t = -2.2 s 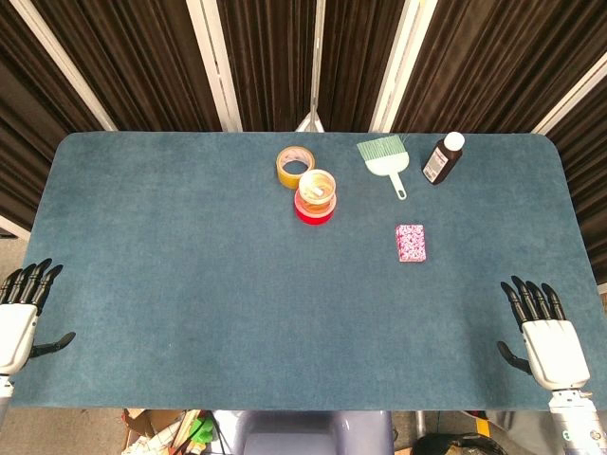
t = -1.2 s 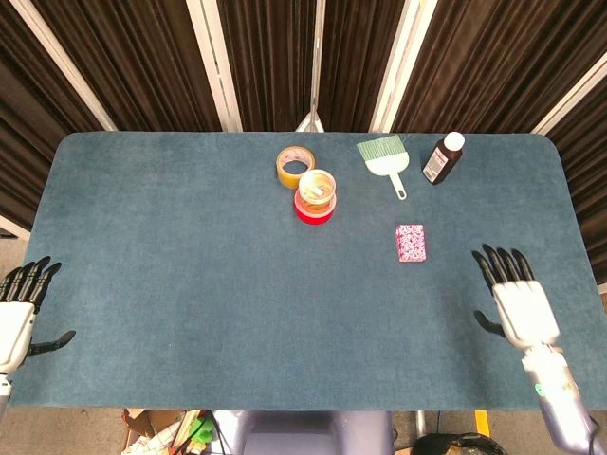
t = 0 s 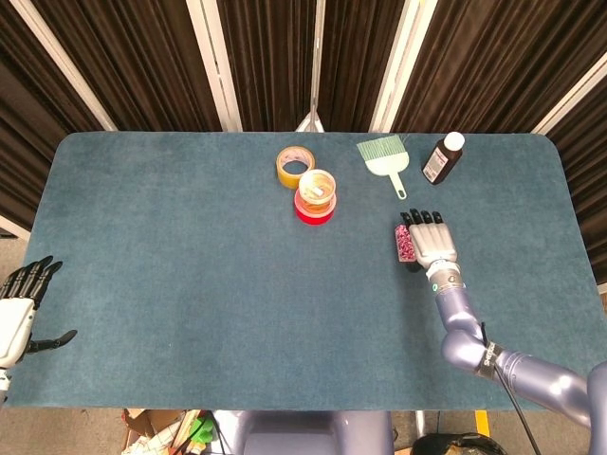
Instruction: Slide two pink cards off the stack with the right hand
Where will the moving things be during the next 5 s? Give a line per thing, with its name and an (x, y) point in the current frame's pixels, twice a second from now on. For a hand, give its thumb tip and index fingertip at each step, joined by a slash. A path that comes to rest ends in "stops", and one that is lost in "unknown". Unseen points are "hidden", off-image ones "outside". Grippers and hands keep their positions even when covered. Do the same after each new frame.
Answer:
pink patterned card: (411, 243) (411, 243) (411, 243) (411, 243) (410, 243) (407, 242) (396, 246) (377, 264) (366, 280) stops
right robot hand: (407, 264)/(402, 213) (410, 265)/(406, 215) (411, 263)/(409, 217) (410, 262)/(409, 221) (409, 262)/(409, 222) (405, 261)/(404, 221) (393, 267)/(390, 225) (376, 285)/(369, 243) (368, 302)/(358, 259) (373, 301)/(359, 253) (398, 283)/(388, 233)

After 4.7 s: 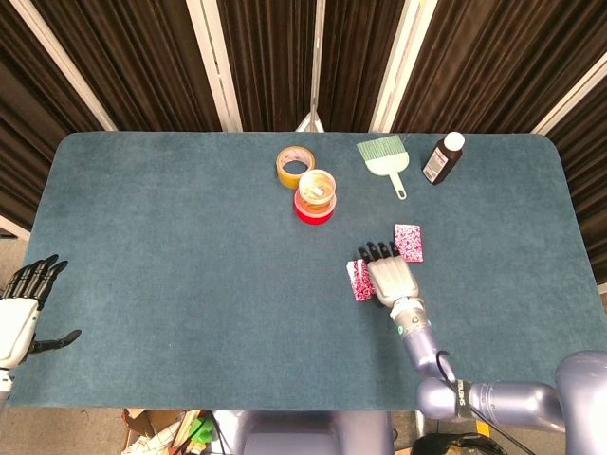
pink patterned card: (409, 243) (409, 243) (409, 243) (409, 243) (409, 243) (409, 243) (408, 244) (407, 244) (409, 247) (427, 267) (427, 277)
right robot hand: (376, 300)/(359, 249) (414, 271)/(407, 223) (408, 267)/(404, 221) (408, 265)/(406, 220) (409, 264)/(407, 219) (408, 263)/(406, 221) (408, 263)/(407, 224) (407, 263)/(406, 224) (411, 268)/(409, 226) (431, 288)/(430, 246) (435, 298)/(432, 251)

